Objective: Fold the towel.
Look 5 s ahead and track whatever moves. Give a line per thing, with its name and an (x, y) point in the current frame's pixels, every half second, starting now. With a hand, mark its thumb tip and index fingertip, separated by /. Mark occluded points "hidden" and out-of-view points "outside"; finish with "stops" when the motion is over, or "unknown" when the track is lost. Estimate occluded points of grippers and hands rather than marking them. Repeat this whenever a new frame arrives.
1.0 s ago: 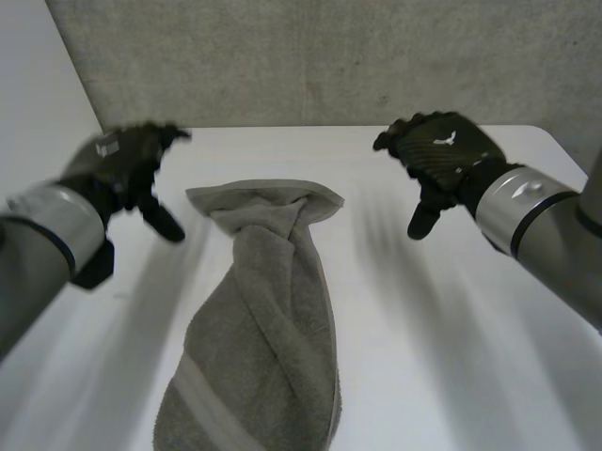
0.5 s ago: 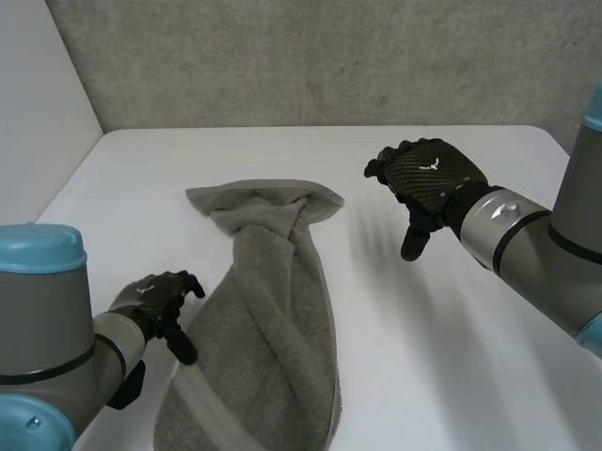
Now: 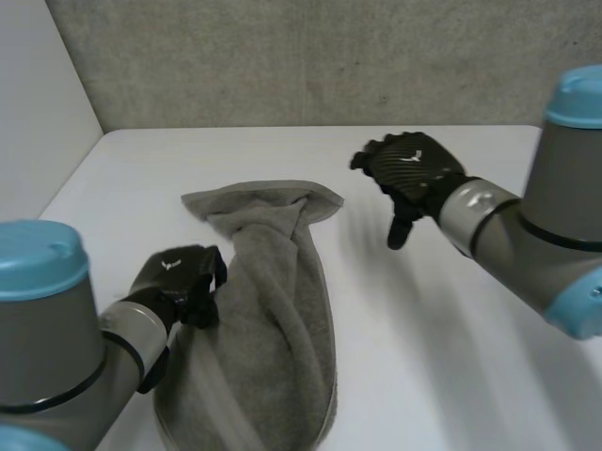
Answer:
gray towel: (256, 326) (246, 311) (284, 301) (360, 327) (355, 268) (301, 127) (298, 219) (293, 267) (293, 269) (293, 270) (298, 246)
left robot hand: (213, 318)/(220, 287) (201, 303)/(210, 270) (204, 263)/(214, 237) (224, 281)/(237, 256) (214, 233)/(225, 202) (203, 70)/(211, 38) (205, 244)/(221, 204) (183, 345)/(227, 265) (208, 277)/(241, 220) (201, 283)/(222, 249) (160, 235)/(175, 209)
right robot hand: (394, 244)/(353, 166) (308, 230)/(268, 180) (350, 251)/(314, 209) (404, 336)/(353, 277) (405, 217)/(376, 168) (428, 47)/(421, 19) (405, 250)/(378, 213) (443, 335)/(402, 270) (444, 287)/(416, 224) (443, 297)/(414, 237) (468, 248)/(441, 196)

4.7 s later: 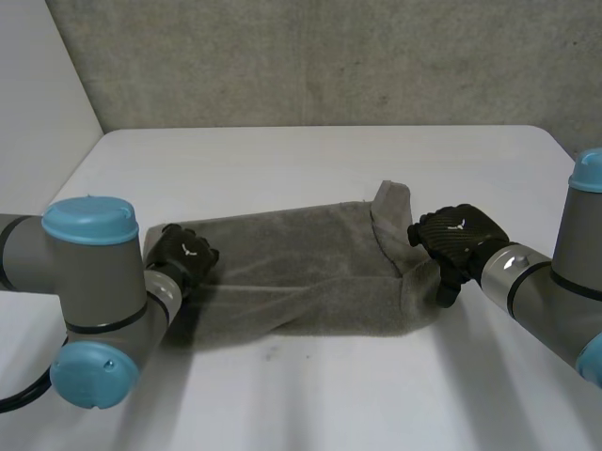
gray towel: (293, 271) (302, 230) (310, 189) (314, 176) (311, 204) (308, 233) (307, 251) (312, 253) (314, 254) (314, 254) (325, 255)
left robot hand: (198, 285)/(214, 260) (135, 202)/(148, 175) (73, 120)/(82, 90) (49, 99)/(56, 70) (81, 170)/(91, 145) (113, 241)/(126, 221) (143, 268)/(157, 249) (170, 230)/(184, 206) (172, 207)/(190, 144) (169, 229)/(182, 139) (173, 241)/(185, 149)
right robot hand: (443, 302)/(413, 242) (485, 213)/(460, 165) (527, 124)/(508, 88) (541, 102)/(523, 75) (513, 181)/(490, 155) (484, 261)/(457, 235) (457, 287)/(430, 262) (430, 233)/(411, 208) (440, 199)/(418, 143) (484, 270)/(465, 222) (517, 270)/(504, 244)

